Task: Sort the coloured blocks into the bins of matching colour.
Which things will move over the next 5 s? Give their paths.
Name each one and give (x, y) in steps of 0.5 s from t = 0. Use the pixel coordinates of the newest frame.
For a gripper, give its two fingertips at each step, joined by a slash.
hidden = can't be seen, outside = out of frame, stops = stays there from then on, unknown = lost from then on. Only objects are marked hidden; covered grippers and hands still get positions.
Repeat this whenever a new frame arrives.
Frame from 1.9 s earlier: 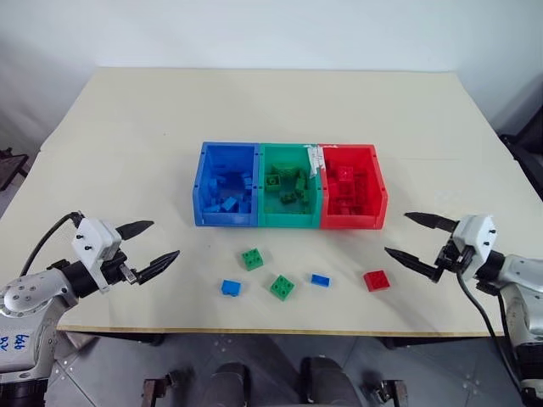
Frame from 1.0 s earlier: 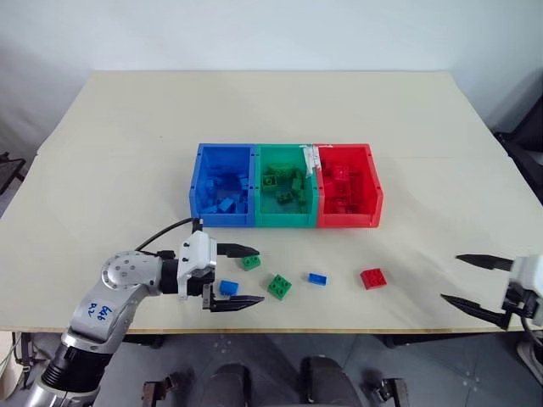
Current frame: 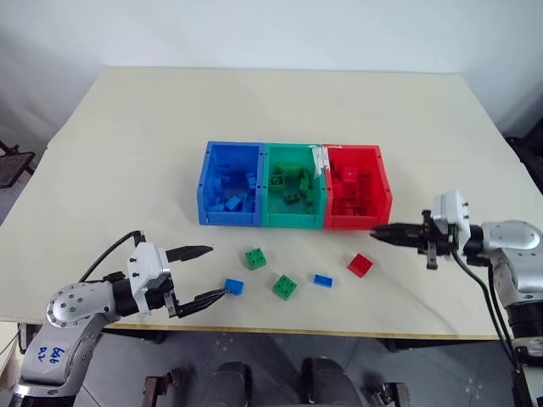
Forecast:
red square block: (360, 265) (362, 267) (363, 267) (358, 217) (364, 203) (367, 200) (362, 198) (368, 201) hidden hidden (361, 198)
narrow blue block: (323, 281) (325, 281) (326, 282) (322, 281) (325, 282) (326, 282) (322, 281) (327, 282) (276, 203) (250, 193) (232, 184)
left gripper: (214, 248)/(228, 290) (225, 246)/(238, 288) (234, 246)/(246, 289) (230, 241)/(244, 283) (230, 240)/(241, 282) (238, 245)/(246, 287) (223, 248)/(233, 289) (211, 253)/(226, 293) (192, 250)/(213, 287) (188, 246)/(211, 283) (197, 246)/(217, 283)
right gripper: (371, 228)/(370, 235) (372, 250)/(373, 279) (366, 257)/(357, 283) (365, 212)/(350, 227) (391, 209)/(373, 234) (430, 233)/(414, 270) (358, 263)/(356, 304) (326, 275)/(325, 292) (278, 198)/(273, 212) (289, 194)/(280, 221) (316, 208)/(311, 248)

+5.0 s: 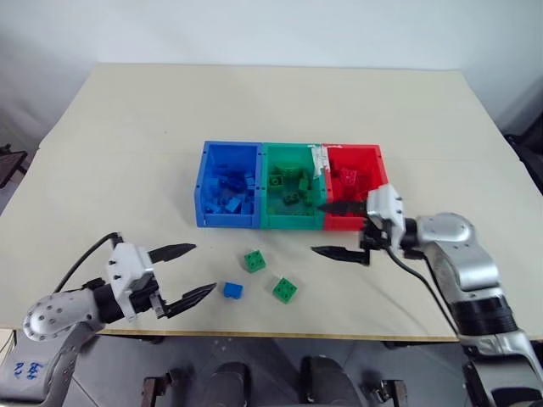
red square block: (361, 198) (355, 198) (367, 201) (365, 200) hidden hidden (349, 207) (360, 210) stops
narrow blue block: (232, 184) (226, 185) (238, 183) (235, 183) (230, 184) (231, 184) (227, 185) (237, 183) (240, 183) (243, 182) hidden
green square block: (284, 290) (279, 287) (287, 288) (281, 279) (280, 197) (289, 191) (287, 193) (296, 193) (298, 193) (300, 193) (297, 189)
green square block: (255, 261) (249, 259) (257, 259) (256, 259) (253, 260) (254, 261) (250, 260) (257, 259) (262, 254) (278, 232) (299, 209)
left gripper: (197, 246)/(217, 283) (231, 245)/(240, 288) (199, 265)/(210, 306) (200, 264)/(213, 305) (189, 245)/(208, 282) (179, 239)/(202, 273) (164, 236)/(187, 268) (232, 228)/(250, 261) (255, 243)/(267, 269) (270, 221)/(279, 241) (284, 174)/(303, 203)
right gripper: (316, 208)/(311, 248) (386, 242)/(380, 280) (303, 273)/(302, 315) (287, 269)/(282, 293) (289, 191)/(277, 210) (312, 160)/(294, 190) (372, 209)/(362, 247) (374, 233)/(368, 275) (370, 240)/(363, 284) (380, 235)/(367, 276) (403, 216)/(377, 247)

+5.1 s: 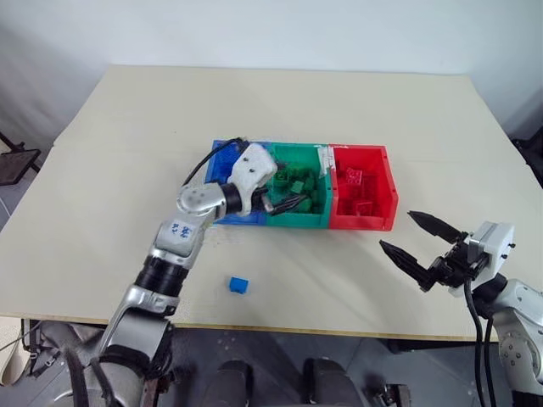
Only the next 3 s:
green square block: (303, 204) (283, 196) stops
blue square block: (238, 285) (238, 285) (236, 286) (236, 287) (232, 232) (227, 177) (231, 165)
left gripper: (287, 165)/(307, 196) (176, 223)/(196, 254) (189, 243)/(201, 278) (234, 268)/(232, 309) (228, 221)/(232, 249) (221, 174)/(233, 189) (221, 161)/(238, 172)
right gripper: (407, 212)/(379, 241) (354, 224)/(343, 265) (354, 240)/(347, 284) (367, 254)/(361, 298) (371, 230)/(357, 270) (376, 206)/(352, 241) (378, 194)/(351, 229)

